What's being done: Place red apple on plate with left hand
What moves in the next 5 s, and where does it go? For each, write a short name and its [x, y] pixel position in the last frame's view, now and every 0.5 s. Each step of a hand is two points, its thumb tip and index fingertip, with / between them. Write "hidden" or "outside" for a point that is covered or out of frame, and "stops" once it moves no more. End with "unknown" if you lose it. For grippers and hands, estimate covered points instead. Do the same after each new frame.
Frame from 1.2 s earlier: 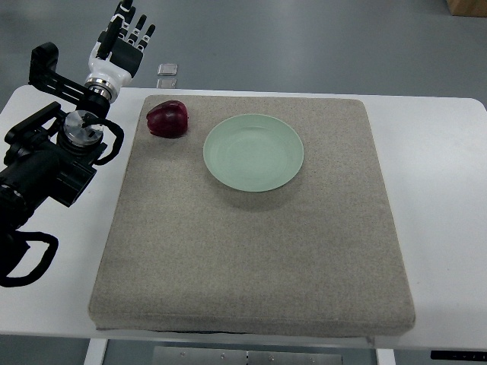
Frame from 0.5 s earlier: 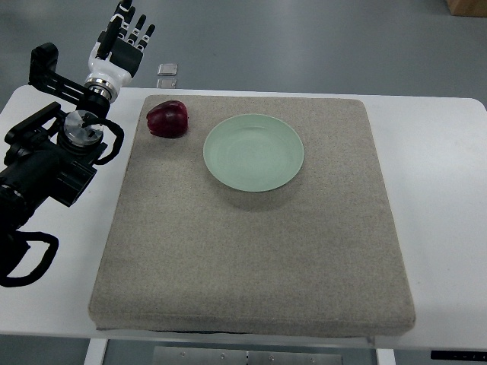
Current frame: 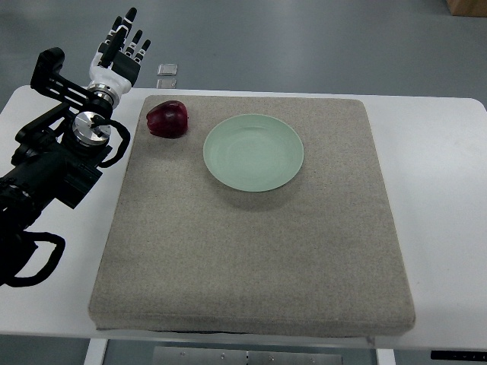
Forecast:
red apple: [167, 119] [167, 119] [167, 119] [167, 119] [167, 119] [168, 119] [170, 117] [180, 108] [221, 102] [252, 126] [257, 139]
black and white robot hand: [134, 9]/[119, 17] [143, 12]/[122, 14] [170, 59]/[161, 36] [197, 106]/[200, 59] [186, 129]/[196, 81] [174, 139]/[190, 95] [178, 136]/[192, 103] [187, 128]/[200, 95] [228, 124]/[244, 89] [257, 147]/[275, 113] [262, 160]/[281, 127]

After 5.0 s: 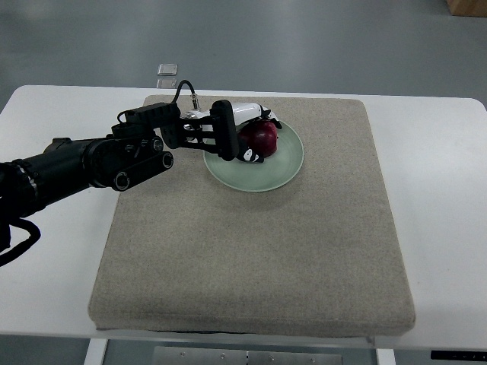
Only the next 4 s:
black and white robot hand: [263, 160]/[281, 127] [257, 170]/[283, 120] [242, 161]/[266, 108] [220, 112]/[219, 63] [197, 63]/[171, 17] [176, 43]/[151, 11] [155, 24]/[131, 6] [142, 10]/[119, 2] [142, 8]/[119, 0]

